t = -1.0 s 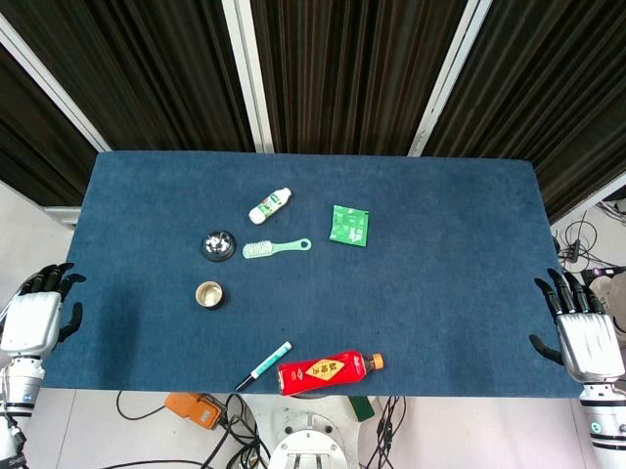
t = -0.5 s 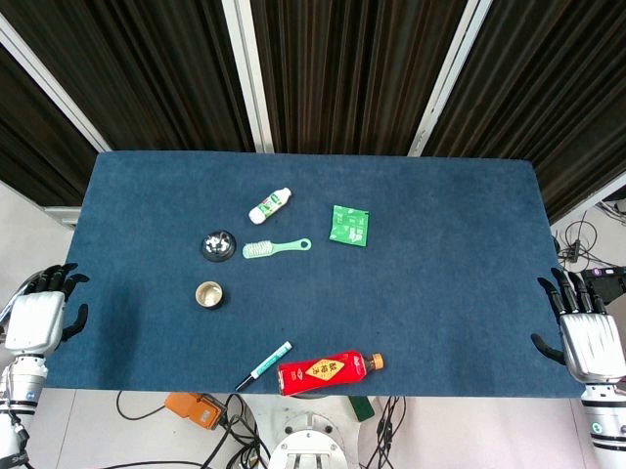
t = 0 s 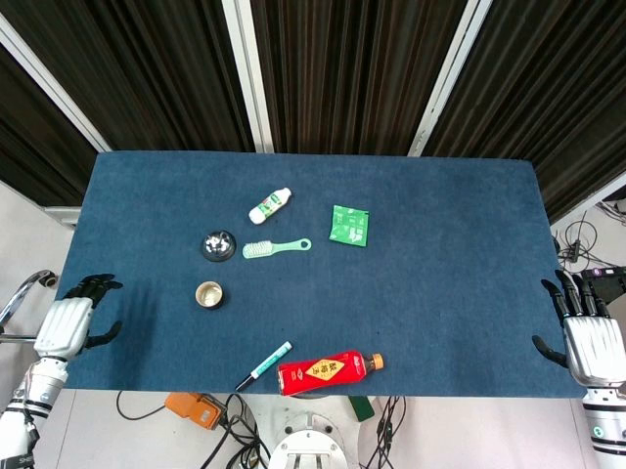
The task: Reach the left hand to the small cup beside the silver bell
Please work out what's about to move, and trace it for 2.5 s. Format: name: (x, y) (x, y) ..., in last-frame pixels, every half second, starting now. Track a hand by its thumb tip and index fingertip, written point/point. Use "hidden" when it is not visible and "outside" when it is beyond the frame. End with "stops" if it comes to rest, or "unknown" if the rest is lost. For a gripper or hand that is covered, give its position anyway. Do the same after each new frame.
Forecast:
left robot hand: (119, 321)/(122, 285) (168, 325)/(177, 276) (201, 322)/(213, 275) (211, 318)/(224, 275) (215, 316)/(227, 287) (216, 314)/(227, 293)

